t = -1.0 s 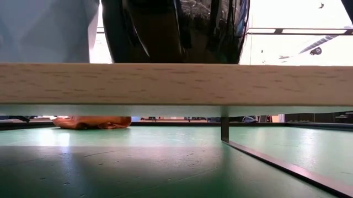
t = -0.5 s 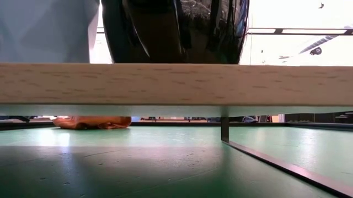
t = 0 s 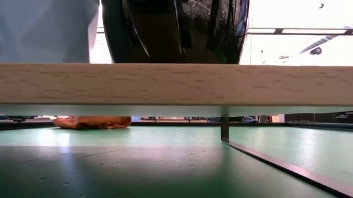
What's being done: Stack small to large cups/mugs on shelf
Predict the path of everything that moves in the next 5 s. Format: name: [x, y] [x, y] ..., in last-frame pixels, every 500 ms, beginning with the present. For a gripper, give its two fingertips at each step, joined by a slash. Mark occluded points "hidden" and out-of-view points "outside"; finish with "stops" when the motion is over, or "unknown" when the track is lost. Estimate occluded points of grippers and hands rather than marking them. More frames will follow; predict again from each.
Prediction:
black robot gripper: outside outside outside [236, 9]/[237, 27] [246, 19]/[243, 35] [264, 27]/[253, 41] [278, 16]/[264, 30] outside [319, 0]/[301, 4] [331, 0]/[312, 3] [343, 0]/[323, 2]

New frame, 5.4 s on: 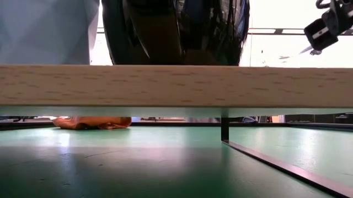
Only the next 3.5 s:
black robot gripper: [352, 0]/[333, 1] [344, 5]/[320, 14] [336, 9]/[308, 27] [334, 10]/[306, 30] stops

